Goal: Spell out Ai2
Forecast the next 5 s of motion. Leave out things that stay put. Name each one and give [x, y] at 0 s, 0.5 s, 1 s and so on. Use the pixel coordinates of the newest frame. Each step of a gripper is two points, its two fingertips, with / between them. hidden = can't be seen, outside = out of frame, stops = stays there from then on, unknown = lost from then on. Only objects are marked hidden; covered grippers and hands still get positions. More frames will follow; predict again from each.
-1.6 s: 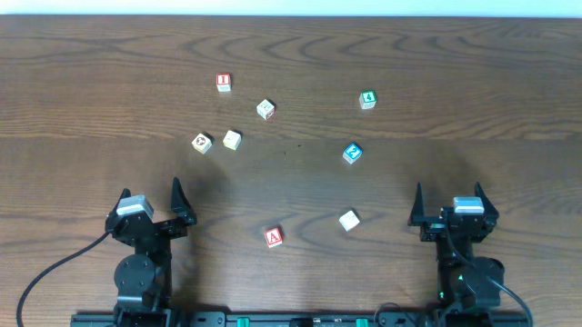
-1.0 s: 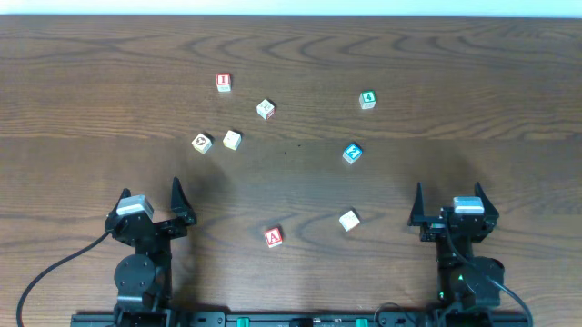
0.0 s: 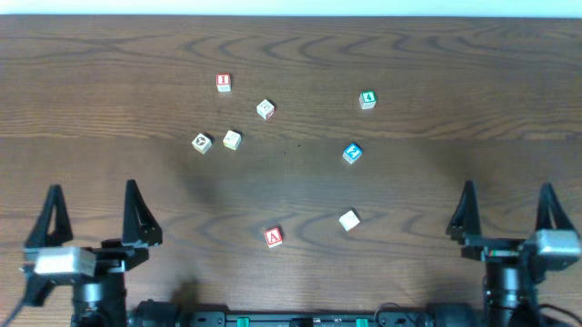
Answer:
robot's left gripper: [57, 182]/[130, 177] [143, 111]/[198, 118] [206, 181]/[249, 185] [245, 229]/[288, 230] [254, 244]/[294, 233] [259, 253]/[298, 240] [268, 247]/[284, 242] [270, 237]/[280, 233] [247, 198]/[257, 198] [237, 149]/[248, 150] [250, 140]/[262, 142]
robot's right gripper: [470, 178]/[540, 181] [406, 137]/[456, 137] [395, 178]/[439, 190] [405, 184]/[452, 199] stops

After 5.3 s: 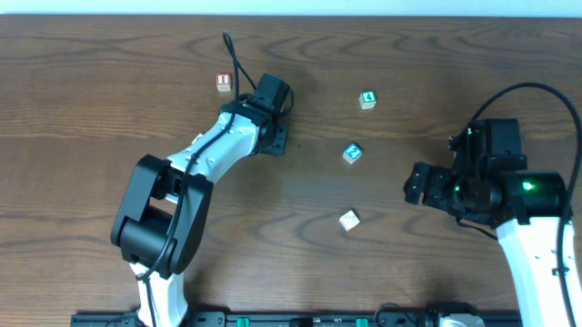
robot's left gripper: [261, 139]/[274, 142] [258, 139]/[275, 142] [226, 97]/[252, 100] [193, 77]/[225, 78] [209, 75]/[239, 76] [209, 78]/[237, 78] [218, 80]/[229, 79] [218, 90]/[227, 89] [251, 106]/[261, 108] [294, 137]/[304, 140] [293, 139]/[303, 140]

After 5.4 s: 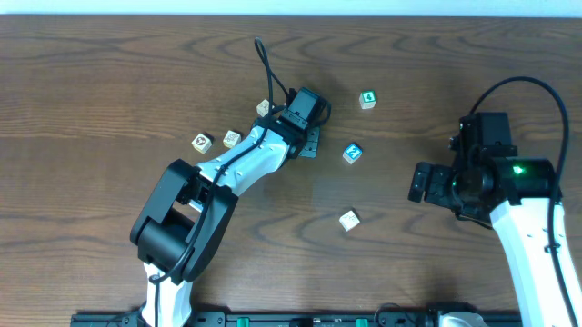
robot's left gripper: [295, 137]/[304, 138] [295, 136]/[305, 138] [293, 135]/[307, 137] [287, 135]/[305, 138] [285, 136]/[304, 140] [250, 129]/[271, 131] [254, 143]/[277, 138] [257, 142]/[276, 138] [261, 139]/[271, 138] [270, 143]/[287, 145] [270, 142]/[288, 144]

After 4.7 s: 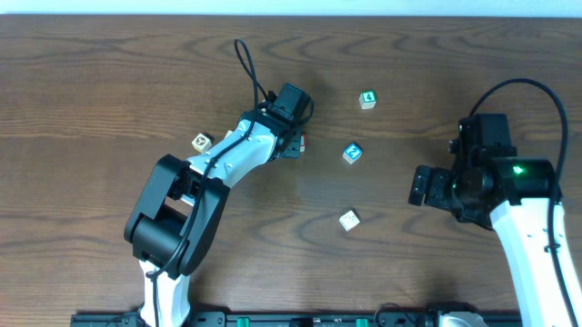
robot's left gripper: [269, 142]/[289, 144] [267, 143]/[285, 144] [258, 140]/[276, 141] [248, 138]/[263, 140] [247, 142]/[261, 143] [254, 142]/[270, 143] [255, 141]/[273, 142] [254, 141]/[275, 141] [244, 154]/[263, 155] [259, 162]/[280, 163] [262, 151]/[283, 153]

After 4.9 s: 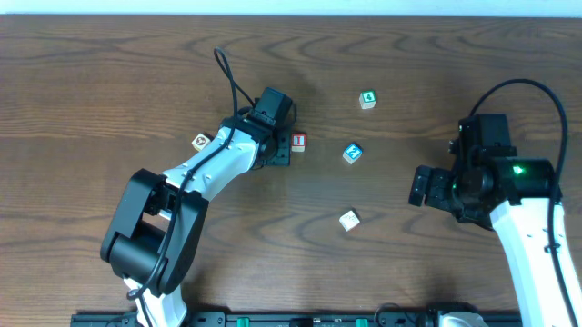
blue number 2 block: [352, 153] [352, 153] [352, 153] [352, 153] [352, 153] [352, 153] [352, 153] [349, 152] [342, 150] [335, 147] [327, 144]
robot's left gripper: [263, 151]/[284, 152] [263, 149]/[284, 150] [261, 163]/[280, 164] [224, 138]/[270, 141] [188, 135]/[238, 146] [183, 133]/[233, 144] stops
robot's right gripper: [415, 194]/[465, 209] [415, 194]/[465, 209] [415, 193]/[464, 208] [402, 170]/[448, 188] [361, 162]/[390, 189] [352, 141]/[374, 170] [349, 141]/[364, 162] [350, 144]/[356, 152] [334, 144]/[344, 146] [327, 135]/[336, 136] [319, 138]/[328, 139]

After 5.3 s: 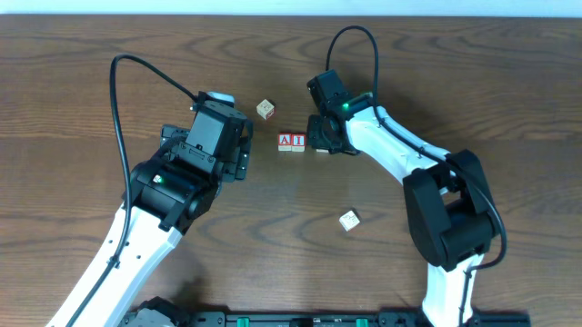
robot's right gripper: [319, 140]/[329, 141] [316, 139]/[331, 142] [323, 135]/[339, 138] [338, 147]/[355, 150] [338, 143]/[355, 147] [335, 141]/[353, 145] [329, 139]/[351, 144] [325, 139]/[349, 145] [323, 138]/[349, 145] [322, 138]/[349, 144] [358, 106]/[399, 119]

